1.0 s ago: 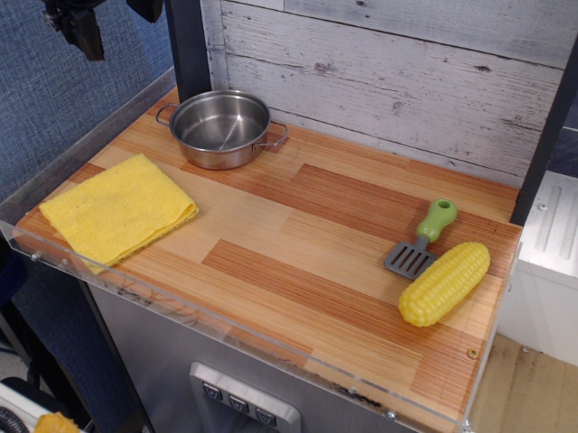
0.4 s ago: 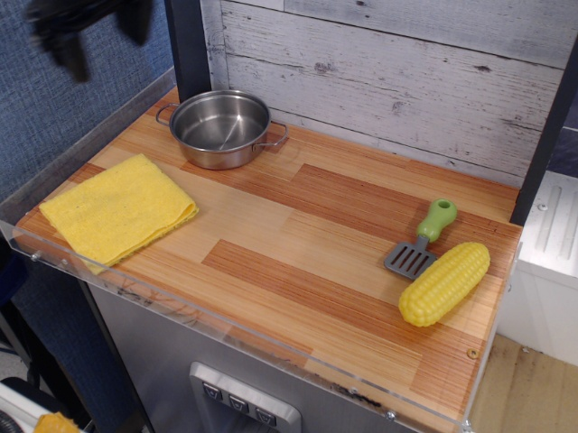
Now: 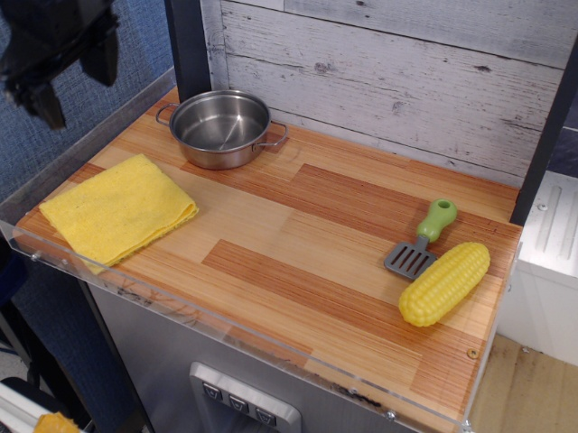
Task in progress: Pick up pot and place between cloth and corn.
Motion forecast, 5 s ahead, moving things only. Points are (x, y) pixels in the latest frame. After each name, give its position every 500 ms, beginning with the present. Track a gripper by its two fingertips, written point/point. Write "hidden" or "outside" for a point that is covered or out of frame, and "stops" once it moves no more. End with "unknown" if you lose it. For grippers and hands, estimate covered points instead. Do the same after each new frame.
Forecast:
small steel pot: (221, 129) (221, 129) (221, 130) (221, 130) (222, 130) (215, 116) (191, 62) (234, 45) (294, 115) (289, 175) (285, 235)
black robot gripper: (57, 128)/(107, 85) (113, 147)/(154, 108) (169, 166)/(201, 132) (182, 170)/(201, 149) (193, 170)/(201, 160) (180, 155)/(189, 144) (148, 104)/(161, 92) (175, 90)/(189, 78) (219, 157)/(236, 145) (219, 208)/(237, 198) (218, 260)/(238, 252)

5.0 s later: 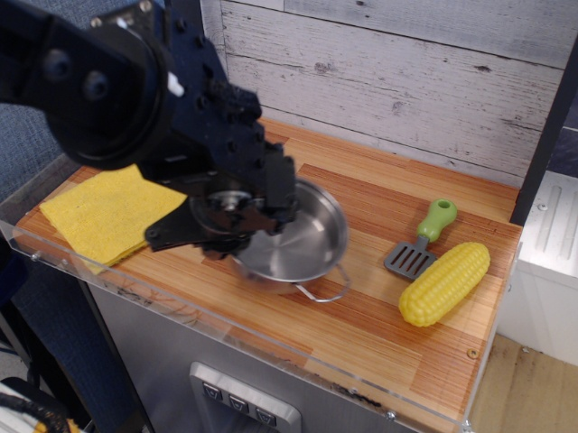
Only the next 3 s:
small steel pot: (285, 235) (279, 246) (282, 255) stops
black robot gripper: (218, 260)/(238, 252) (210, 272)/(236, 265) (206, 286)/(244, 278) (195, 254)/(261, 242) (191, 192)/(269, 180) (150, 115)/(234, 101) (141, 98)/(227, 83)

